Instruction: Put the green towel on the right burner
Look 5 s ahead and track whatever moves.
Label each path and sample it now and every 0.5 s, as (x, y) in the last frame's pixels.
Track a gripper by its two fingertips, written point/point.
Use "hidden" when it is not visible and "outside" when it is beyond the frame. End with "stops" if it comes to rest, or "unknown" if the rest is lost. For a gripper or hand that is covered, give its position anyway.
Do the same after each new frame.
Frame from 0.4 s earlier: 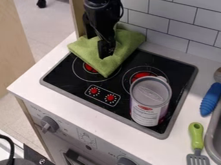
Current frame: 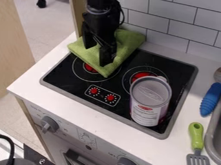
green towel: (106, 49) (106, 49) (106, 49) (107, 49) (107, 50) (115, 52) (128, 55) (147, 58) (160, 61) (162, 62) (162, 65)
black robot gripper: (87, 48)/(103, 66) (91, 46)/(102, 58) (95, 44)/(101, 50) (98, 47)/(102, 50) (100, 53)/(104, 56) (111, 57)/(115, 59) (126, 61)/(130, 63) (146, 67)/(151, 69) (161, 67)/(165, 69) (162, 69)/(166, 71) (148, 63)/(164, 74)

